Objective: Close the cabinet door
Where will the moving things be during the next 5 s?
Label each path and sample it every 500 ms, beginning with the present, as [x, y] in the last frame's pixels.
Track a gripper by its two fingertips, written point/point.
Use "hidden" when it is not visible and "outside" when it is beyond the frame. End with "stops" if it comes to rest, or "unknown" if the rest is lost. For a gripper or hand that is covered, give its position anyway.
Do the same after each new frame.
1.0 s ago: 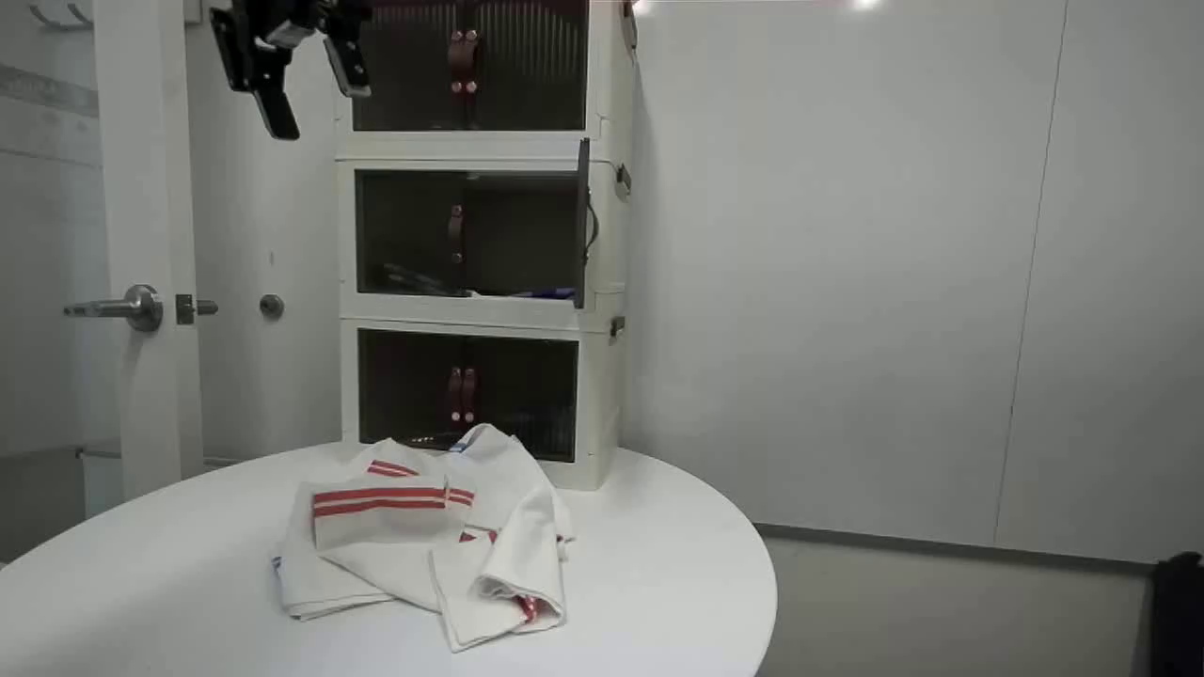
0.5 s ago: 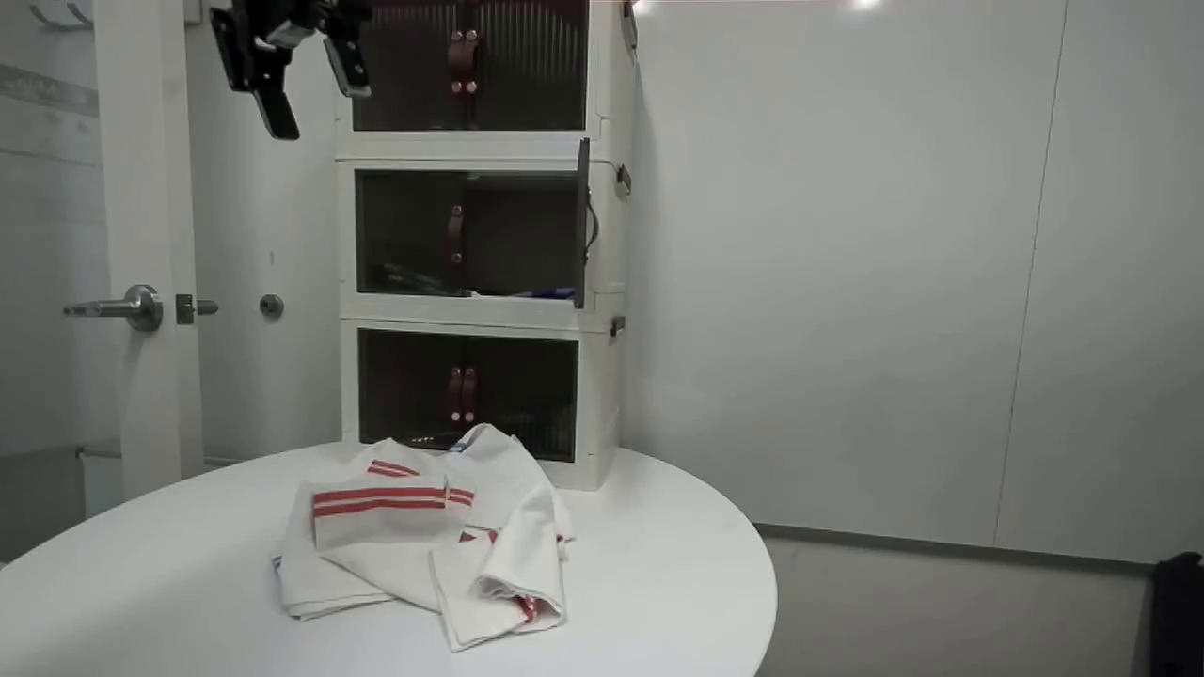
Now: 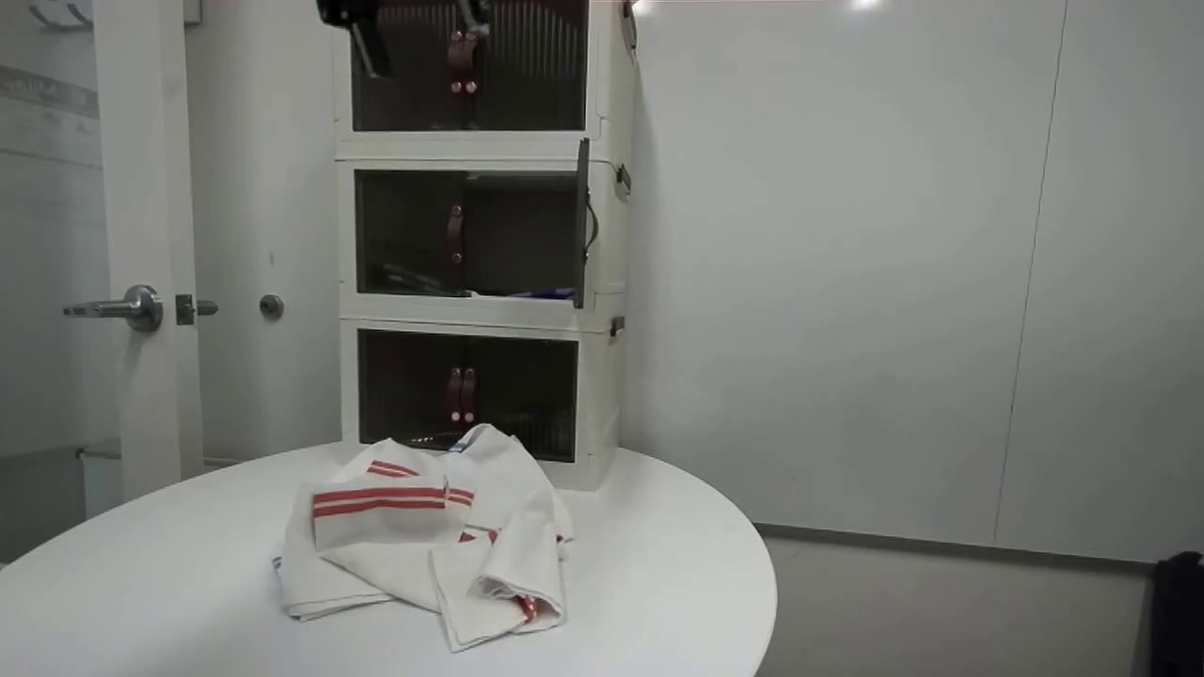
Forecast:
dark translucent cabinet door with red handle: [581, 226] [581, 226] [581, 226] [581, 226] [581, 226] [581, 226] [566, 226] [543, 228] [532, 228] [524, 230] [517, 231]
gripper: [483, 30]/[395, 74] [571, 5]/[481, 34] [564, 57]/[485, 77] [587, 90]/[514, 108] [604, 132]/[534, 145] [610, 154]/[541, 165] [567, 160]/[498, 168] [536, 158]/[468, 163] [510, 164]/[441, 166] [478, 169]/[410, 170] [488, 170]/[425, 176]

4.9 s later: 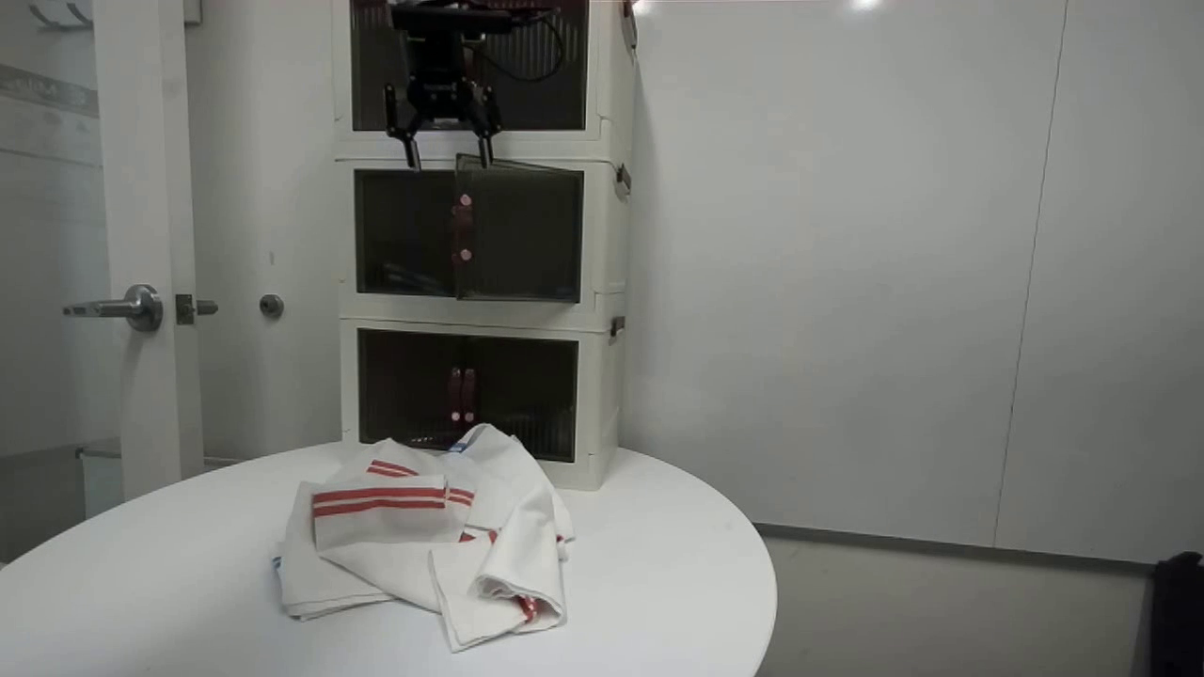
gripper: [486, 169]/[423, 174] [497, 182]/[435, 187] [509, 183]/[444, 183] [541, 157]/[475, 161] [526, 190]/[464, 199] [518, 201]/[461, 214] [506, 203]/[451, 215] [504, 217]/[450, 226] [504, 217]/[452, 226] [509, 215]/[456, 225] [550, 175]/[491, 198]

